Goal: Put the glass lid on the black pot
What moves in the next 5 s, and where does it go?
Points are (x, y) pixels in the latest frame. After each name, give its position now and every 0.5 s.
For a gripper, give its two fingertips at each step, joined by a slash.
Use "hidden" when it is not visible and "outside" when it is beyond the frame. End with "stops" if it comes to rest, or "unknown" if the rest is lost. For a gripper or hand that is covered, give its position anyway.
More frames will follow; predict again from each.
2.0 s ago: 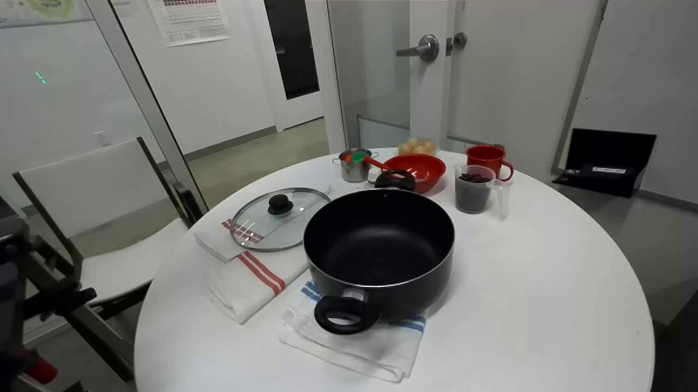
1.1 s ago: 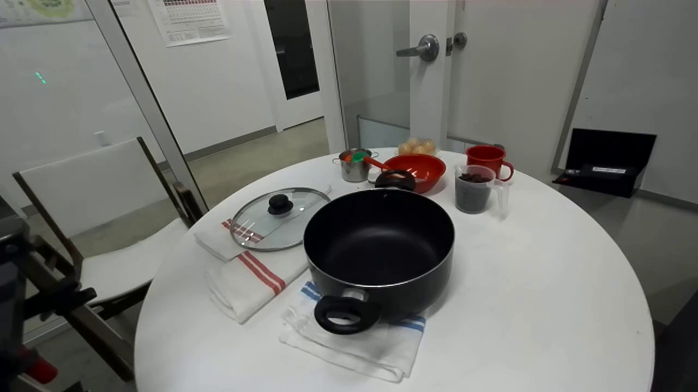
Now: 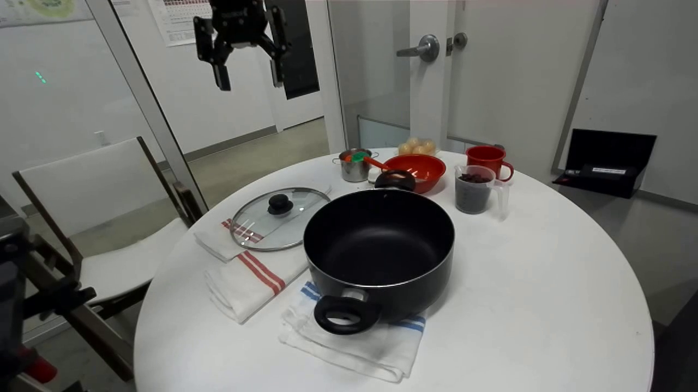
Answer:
glass lid with black knob: (281, 218) (281, 218) (281, 218) (281, 218) (281, 218) (281, 218) (281, 218) (281, 218) (285, 203) (290, 181) (317, 152)
gripper: (279, 87)/(231, 92) (309, 134)/(267, 141) (308, 162)/(270, 172) (295, 185)/(259, 195) (291, 193)/(256, 204) (294, 193)/(258, 205) (293, 199)/(261, 210) (290, 202)/(272, 208) (289, 198)/(271, 204) (296, 167)/(278, 174) (323, 136)/(303, 143)

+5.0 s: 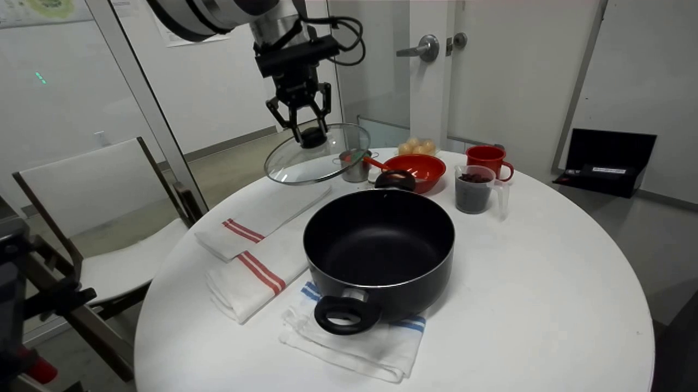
glass lid with black knob: (317, 152) (344, 149) (363, 160) (372, 172) (375, 185) (378, 197) (378, 210) (377, 221) (381, 225) stops
gripper: (323, 136)/(303, 143) (350, 130)/(328, 136) (371, 139)/(346, 143) (382, 155)/(356, 156) (385, 168)/(359, 166) (385, 180)/(359, 176) (386, 192)/(360, 186) (385, 203)/(360, 197) (388, 209)/(363, 201) stops

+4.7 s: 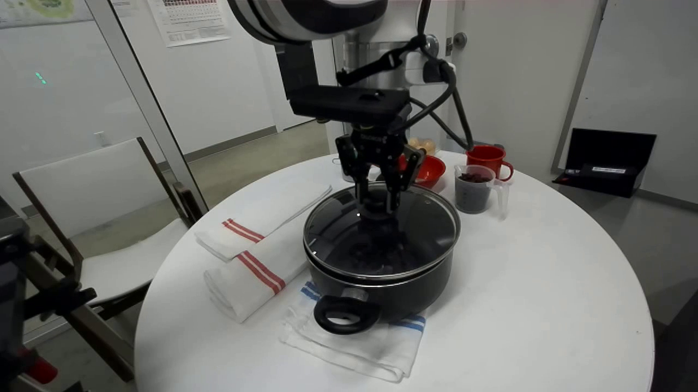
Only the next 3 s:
gripper: (390, 212)/(365, 204) (388, 213)/(363, 205) (388, 215)/(363, 207) (387, 215)/(363, 207) (387, 216)/(362, 208) (389, 216)/(360, 207) (400, 203)/(353, 190)

